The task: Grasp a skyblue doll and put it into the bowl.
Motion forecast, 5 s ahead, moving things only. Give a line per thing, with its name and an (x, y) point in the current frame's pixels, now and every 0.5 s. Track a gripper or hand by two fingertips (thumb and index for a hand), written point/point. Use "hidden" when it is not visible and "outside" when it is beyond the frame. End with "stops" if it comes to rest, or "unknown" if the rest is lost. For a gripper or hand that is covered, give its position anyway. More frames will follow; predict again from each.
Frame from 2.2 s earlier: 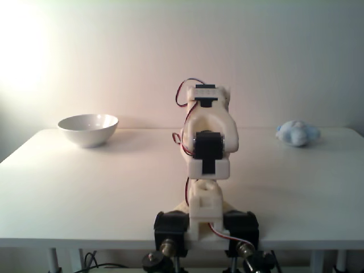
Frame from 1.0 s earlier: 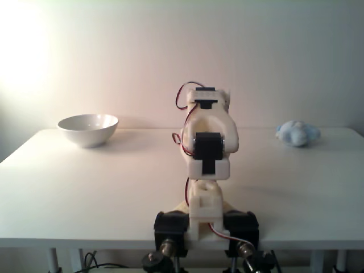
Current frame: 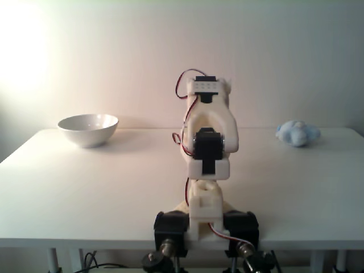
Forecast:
white robot gripper: (201, 142)/(207, 142) (221, 100)/(230, 100) (242, 57)/(254, 58) (259, 37)/(274, 40) (274, 50)/(289, 59) (282, 80)/(306, 89) (288, 106)/(324, 116) (275, 127)/(321, 140) (268, 131)/(315, 144) (271, 133)/(315, 143) (293, 135)/(311, 140)

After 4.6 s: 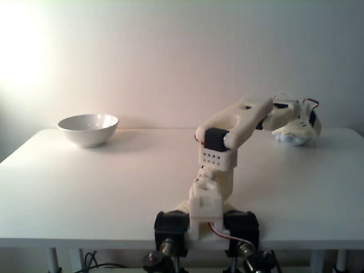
sky-blue plush doll: (297, 133) (303, 131) (305, 113) (307, 95) (296, 70) (275, 39) (240, 32) (195, 41) (150, 51) (127, 63) (109, 75)
white robot gripper: (272, 133)/(315, 143) (298, 135)/(311, 139) (300, 118)/(312, 121) (302, 101)/(313, 103) (291, 74)/(301, 76) (271, 42)/(281, 44) (236, 34)/(245, 35) (189, 42)/(199, 43) (143, 51)/(153, 51) (119, 65)/(130, 65) (100, 81)/(112, 80)

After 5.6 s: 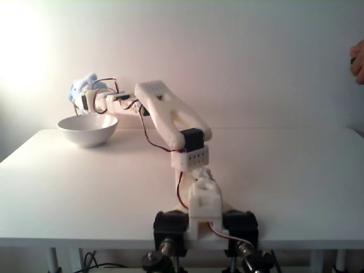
sky-blue plush doll: (87, 90) (89, 95) (90, 111) (94, 125) stops
white robot gripper: (77, 99)/(91, 98) (75, 106)/(93, 104) (69, 113)/(95, 110) (65, 114)/(101, 111) (89, 103)/(102, 107) (105, 87)/(114, 90) (139, 57)/(147, 59) (172, 33)/(179, 34) (190, 33)/(197, 34) (195, 82)/(202, 83) (197, 122)/(204, 123)
human hand: (351, 53)/(353, 73) (355, 59)/(351, 79) (357, 63)/(350, 85) (360, 52)/(350, 88) (358, 26)/(344, 71) outside outside outside outside outside outside

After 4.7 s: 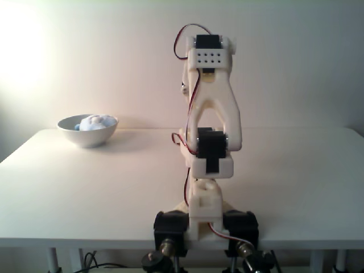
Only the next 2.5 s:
white robot gripper: (197, 105)/(204, 106) (197, 133)/(204, 134) (197, 152)/(204, 152) (197, 158)/(204, 158) stops

